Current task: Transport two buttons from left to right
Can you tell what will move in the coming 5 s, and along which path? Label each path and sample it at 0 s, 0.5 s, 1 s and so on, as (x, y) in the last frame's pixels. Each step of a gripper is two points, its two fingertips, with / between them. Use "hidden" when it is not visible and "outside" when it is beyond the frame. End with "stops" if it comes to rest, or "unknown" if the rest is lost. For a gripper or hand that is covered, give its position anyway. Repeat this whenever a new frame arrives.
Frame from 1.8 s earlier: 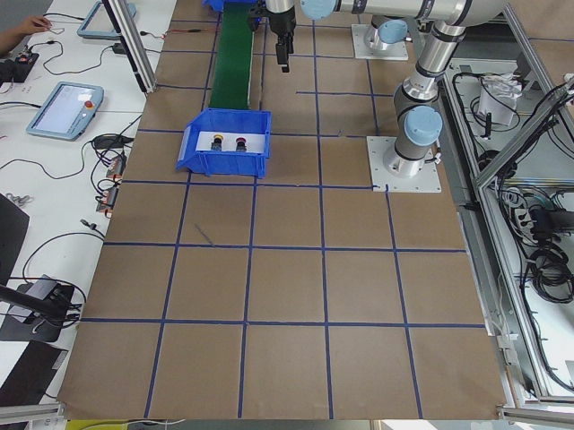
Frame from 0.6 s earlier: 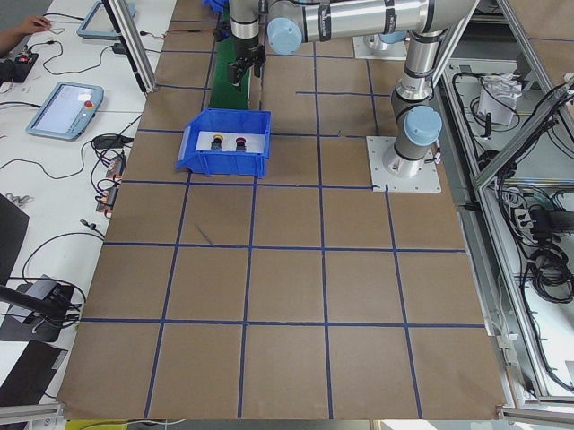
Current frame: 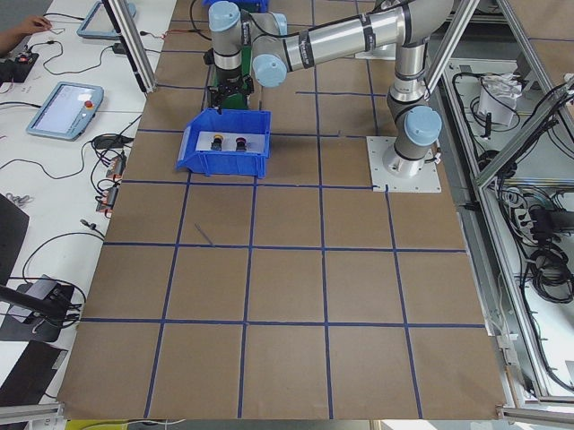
red push button: (240, 144) (240, 144) (239, 144) (236, 143) (234, 142) (231, 125) (228, 105) (226, 93) stops
robot's left gripper: (221, 113)/(244, 105) (224, 135)/(246, 129) (228, 149)/(249, 142) (231, 152)/(251, 145) (231, 145)/(241, 141) (216, 126)/(224, 119) (216, 96)/(221, 88) (224, 99)/(225, 91) (224, 102)/(226, 93) (221, 90)/(225, 73) (209, 96)/(225, 82)

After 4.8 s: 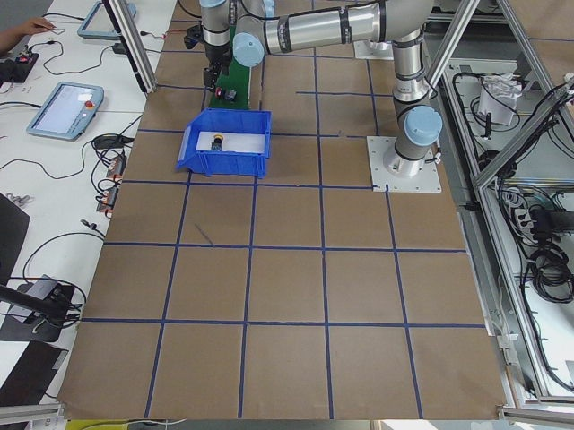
red push button: (226, 94) hidden hidden hidden hidden hidden (228, 81) hidden hidden hidden (229, 72)
yellow push button: (217, 142) (217, 142) (217, 142) (215, 142) (211, 142) (211, 129) (213, 105) (217, 101) (221, 99) stops
robot's left gripper: (214, 92)/(225, 76) (203, 110)/(226, 101) (206, 134)/(231, 131) (205, 148)/(228, 147) (207, 149)/(220, 148) (204, 139)/(214, 134) (215, 110)/(220, 103) (223, 96)/(225, 88) (225, 104)/(226, 97) (226, 107)/(226, 96) (238, 81)/(240, 65)

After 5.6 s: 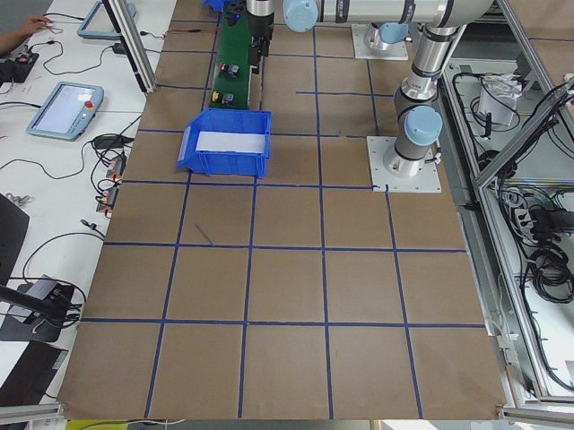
red push button: (230, 69) (230, 67) (230, 64) (230, 63) (231, 61) (231, 59) (231, 57) (231, 55) (231, 53) stops
yellow push button: (222, 98) (223, 95) (223, 93) (223, 91) (224, 89) (224, 87) (224, 85) (225, 82) (225, 80) stops
robot's left gripper: (256, 74)/(265, 58) (266, 77)/(269, 59) stops
robot's right gripper: outside outside outside outside outside outside outside outside (254, 16)/(255, 4) (253, 26)/(254, 15) (253, 28)/(254, 17)

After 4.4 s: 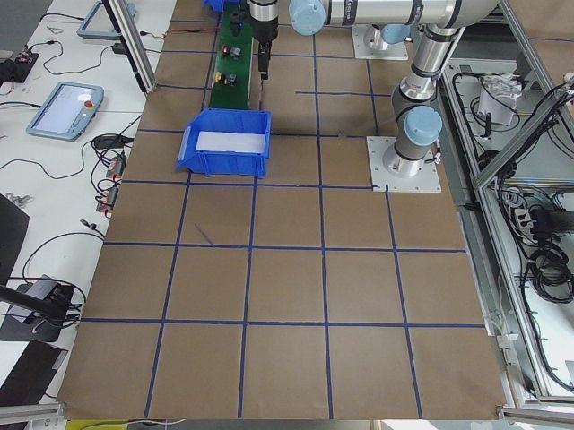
red push button: (231, 51) (231, 49) (232, 47) (232, 45) (232, 44) (233, 42) (233, 40) (233, 38) (233, 37) (233, 33) (234, 13)
yellow push button: (225, 78) (226, 76) (226, 74) (226, 72) (227, 70) (227, 68) (227, 66) (227, 63) (227, 62) stops
robot's right gripper: (253, 25)/(254, 14) (253, 28)/(254, 16) (252, 28)/(253, 16) (250, 26)/(252, 14) (250, 25)/(251, 14) (247, 26)/(248, 14) (242, 35)/(244, 24) (238, 42)/(241, 31) (238, 43)/(241, 32) (238, 39)/(240, 34) (233, 22)/(234, 16)

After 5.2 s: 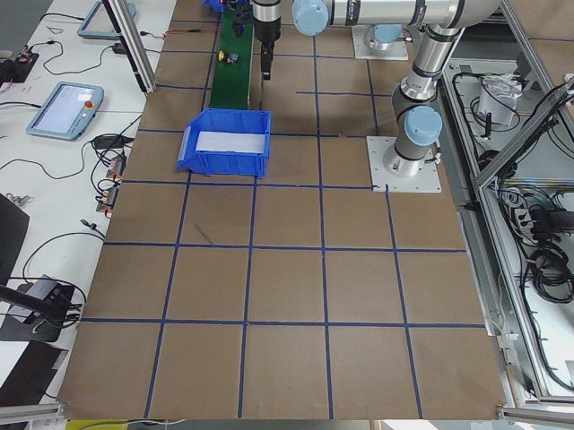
yellow push button: (228, 57) (228, 55) (229, 53) (229, 51) (229, 49) (229, 47) (229, 45) (230, 44) (230, 41) (230, 38) (230, 35)
robot's right gripper: (234, 5)/outside outside outside outside outside outside outside (239, 6)/outside (236, 27)/(235, 15) (236, 47)/(237, 34) (236, 44)/(236, 33)

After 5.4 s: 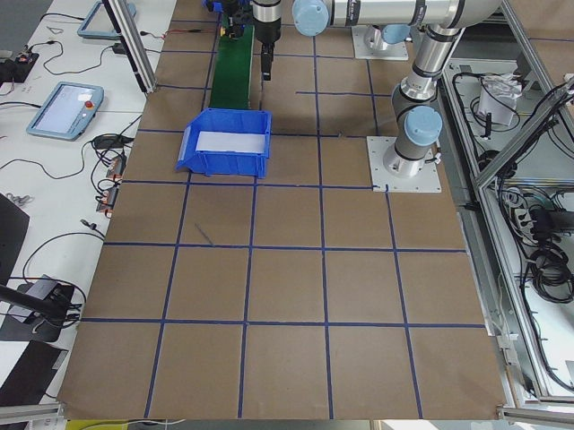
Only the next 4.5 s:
robot's right gripper: (234, 36)/(234, 30) (236, 9)/(236, 3) outside outside outside outside outside outside outside outside

